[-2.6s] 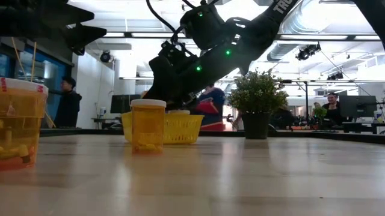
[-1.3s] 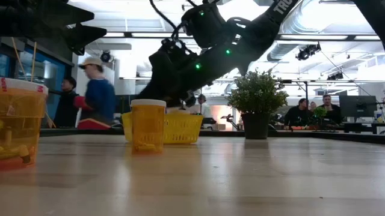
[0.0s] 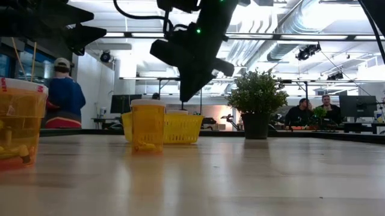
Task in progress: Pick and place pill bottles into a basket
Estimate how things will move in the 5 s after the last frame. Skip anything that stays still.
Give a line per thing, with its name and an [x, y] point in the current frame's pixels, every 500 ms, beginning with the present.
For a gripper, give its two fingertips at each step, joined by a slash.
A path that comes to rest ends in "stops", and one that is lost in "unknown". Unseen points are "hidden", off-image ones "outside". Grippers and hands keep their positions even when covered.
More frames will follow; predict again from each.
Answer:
robot's right gripper: [181, 101]/[182, 101] [179, 116]/[179, 116] [176, 114]/[176, 114] [174, 115]/[174, 115] [176, 114]/[176, 114] [173, 115]/[174, 115] [162, 112]/[162, 112] [152, 97]/[152, 97] [150, 96]/[150, 96] [143, 103]/[143, 103] [145, 108]/[145, 108]

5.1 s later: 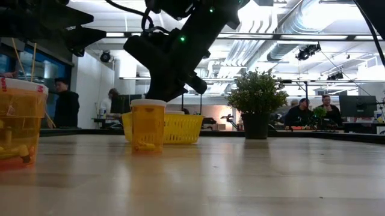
robot's right gripper: [146, 108]/[146, 108] [147, 111]/[147, 111] [143, 120]/[143, 120] [145, 119]/[145, 119] [134, 113]/[134, 113] [137, 112]/[137, 112] [145, 118]/[145, 118] [150, 120]/[150, 120] [163, 91]/[163, 91] [205, 20]/[207, 21] [217, 40]/[234, 53]

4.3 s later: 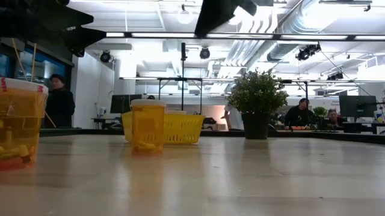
robot's right gripper: [196, 39]/[196, 39] [215, 19]/[225, 34] [231, 47]/[253, 64] outside outside outside outside outside outside outside outside

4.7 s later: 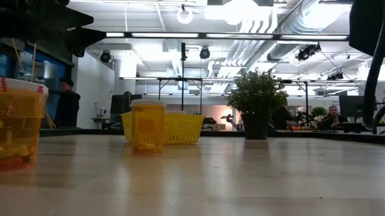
amber pill bottle with white cap: hidden hidden hidden hidden hidden [265, 64] [215, 61] [208, 60] [211, 58] [212, 55] [208, 60]
robot's left gripper: [105, 36]/[91, 20] [105, 36]/[91, 20] [105, 36]/[91, 20] [105, 36]/[91, 20] [105, 36]/[91, 20] [105, 36]/[91, 20] [103, 35]/[84, 19] [123, 41]/[95, 26] [162, 59]/[138, 54] [186, 48]/[174, 47] [191, 49]/[186, 50]
robot's right gripper: outside outside outside outside outside [255, 66]/[268, 76] [205, 58]/[214, 71] [204, 57]/[211, 70] [207, 54]/[214, 69] [209, 51]/[214, 67] [204, 57]/[210, 71]

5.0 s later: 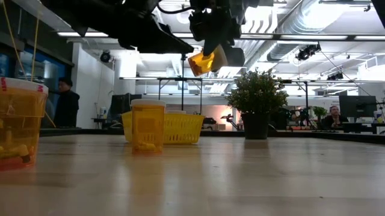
amber pill bottle with white cap: [208, 60] [206, 63] [206, 64] [206, 64] [206, 60] [205, 51] [204, 43] [199, 29] [189, 25] [185, 25] [185, 12]
robot's left gripper: [191, 49]/[186, 50] [198, 58]/[198, 66] [202, 64]/[202, 73] [202, 65]/[202, 71] [202, 66]/[202, 71] [200, 67]/[201, 73] [198, 55]/[198, 50] [193, 37]/[193, 28] [184, 36]/[185, 28] [180, 36]/[183, 28] [183, 19]/[185, 11]
robot's right gripper: [204, 57]/[210, 71] [202, 59]/[208, 72] [202, 61]/[208, 74] [203, 61]/[209, 74] [202, 60]/[210, 76] [187, 31]/[195, 45] [187, 3]/[193, 9] [209, 10]/[214, 15] [217, 21]/[220, 27] [225, 24]/[225, 32] [211, 7]/[208, 16]

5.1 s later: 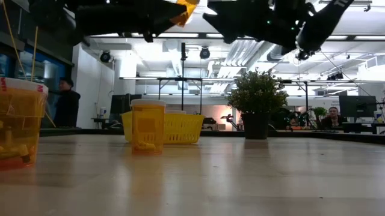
amber pill bottle with white cap: [185, 9] [183, 8] [189, 2] [194, 2] [193, 1] [193, 1] [193, 1] [192, 3] [187, 29] [179, 66] [177, 92]
robot's left gripper: [183, 16]/[184, 7] [183, 16]/[184, 7] [185, 9]/outside [192, 5]/outside [193, 4]/outside [193, 4]/outside [192, 8]/outside [185, 25]/[191, 13] [166, 32]/[168, 20] [162, 37]/[163, 27] [157, 35]/[158, 23]
robot's right gripper: [209, 2]/[204, 12] [196, 1]/[191, 11] outside/[191, 3] outside/[192, 0] outside outside outside outside/[193, 1] [187, 23]/[185, 29] [179, 60]/[176, 66] [177, 88]/[175, 92]

